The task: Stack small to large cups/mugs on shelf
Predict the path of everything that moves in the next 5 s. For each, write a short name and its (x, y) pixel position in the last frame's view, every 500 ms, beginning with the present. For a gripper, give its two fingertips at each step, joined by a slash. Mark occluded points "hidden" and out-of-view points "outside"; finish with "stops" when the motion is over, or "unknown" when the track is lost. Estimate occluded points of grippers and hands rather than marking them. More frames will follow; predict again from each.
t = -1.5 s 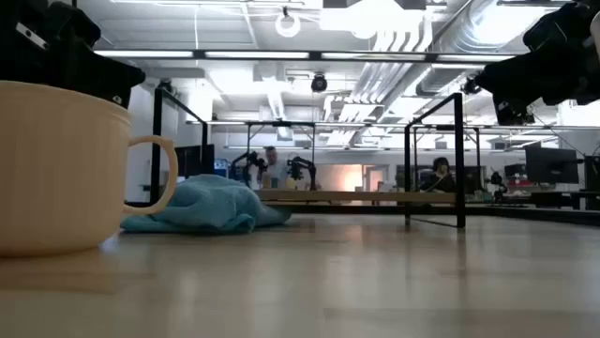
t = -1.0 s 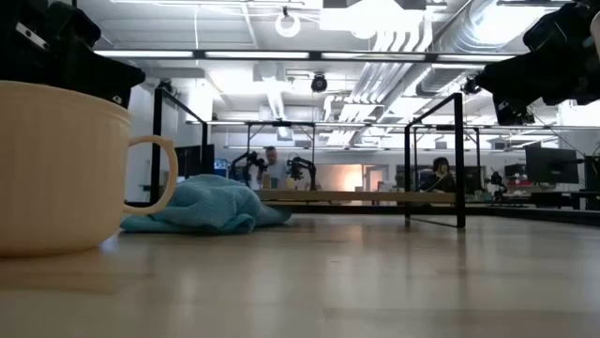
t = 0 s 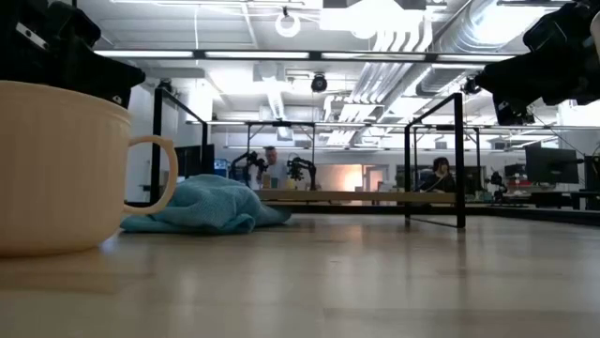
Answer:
robot's left gripper: (150, 74)/(148, 73) (150, 74)/(148, 73) (150, 72)/(148, 71) (150, 49)/(149, 47) (155, 54)/(154, 52) (157, 47)/(156, 45) (144, 32)/(143, 30) (140, 13)/(138, 10) (138, 12)/(137, 9) (131, 24)/(129, 21) (128, 35)/(127, 33)
robot's right gripper: (483, 72)/(475, 80) (484, 72)/(476, 80) (484, 72)/(476, 80) (480, 74)/(473, 81) (472, 55)/(467, 67) (466, 64)/(463, 77) (492, 2)/(483, 15) outside outside outside outside

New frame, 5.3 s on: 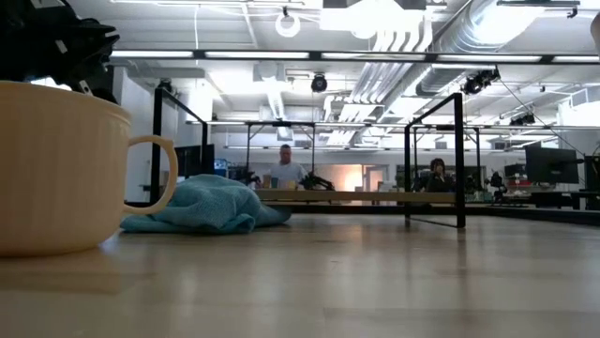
yellow cup: (597, 36) (597, 36) (596, 41) (594, 51) (566, 55) (458, 61) (394, 86) (387, 114) (385, 122) (385, 133) (391, 147)
robot's left gripper: (121, 33)/(120, 30) (121, 38)/(120, 35) (117, 35)/(116, 33) (117, 35)/(116, 32) (117, 35)/(116, 32) (120, 37)/(119, 34) (120, 38)/(119, 35) (120, 48)/(118, 45) (132, 55)/(131, 52) (143, 61)/(142, 58) (144, 61)/(143, 59)
robot's right gripper: outside outside outside outside (582, 17)/(582, 18) (443, 36)/(443, 36) (401, 72)/(401, 72) (383, 106)/(383, 106) (381, 105)/(381, 105) (381, 112)/(381, 112) (385, 132)/(385, 132)

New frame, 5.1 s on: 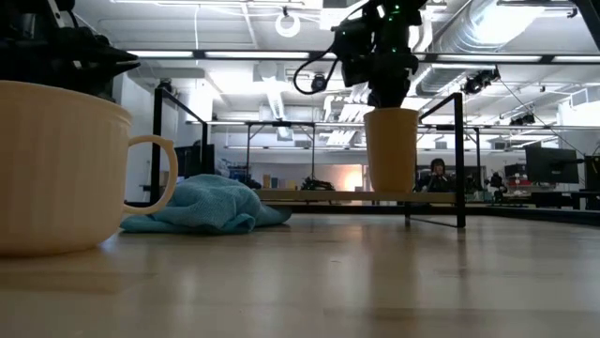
yellow cup: (392, 150) (385, 147) (379, 145) (381, 146) (382, 147) (380, 148) (378, 149) stops
robot's left gripper: (144, 61)/(143, 59) (144, 61)/(143, 59) (143, 60)/(142, 58) (143, 61)/(142, 58) (142, 60)/(141, 57) (142, 60)/(141, 57) (142, 60)/(141, 57) (142, 60)/(141, 57) (142, 60)/(141, 57) (106, 33)/(104, 30) outside
robot's right gripper: (383, 131)/(383, 131) (375, 123)/(375, 123) (374, 127)/(374, 127) (376, 127)/(376, 127) (377, 129)/(377, 129) (372, 129)/(372, 129) (371, 129)/(371, 129) (371, 128)/(371, 130) (370, 124)/(369, 127) (362, 63)/(362, 69) outside

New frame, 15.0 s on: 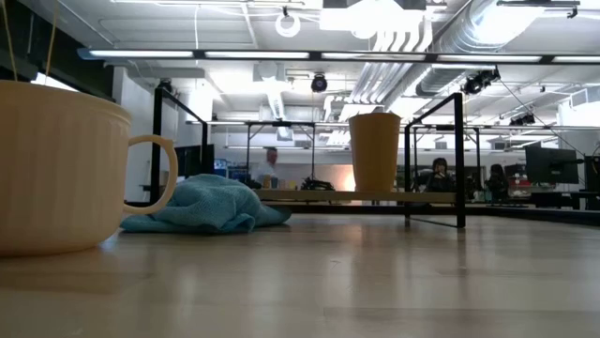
red translucent tumbler: hidden (123, 8) (220, 32) (272, 73) (284, 109) (290, 122) (296, 127) (300, 139) (300, 150) stops
robot's left gripper: outside outside (237, 17)/(237, 17) (270, 55)/(270, 55) (276, 95)/(276, 95) (290, 88)/(290, 88) (291, 104)/(291, 104) (296, 114)/(296, 114) (297, 124)/(297, 124) stops

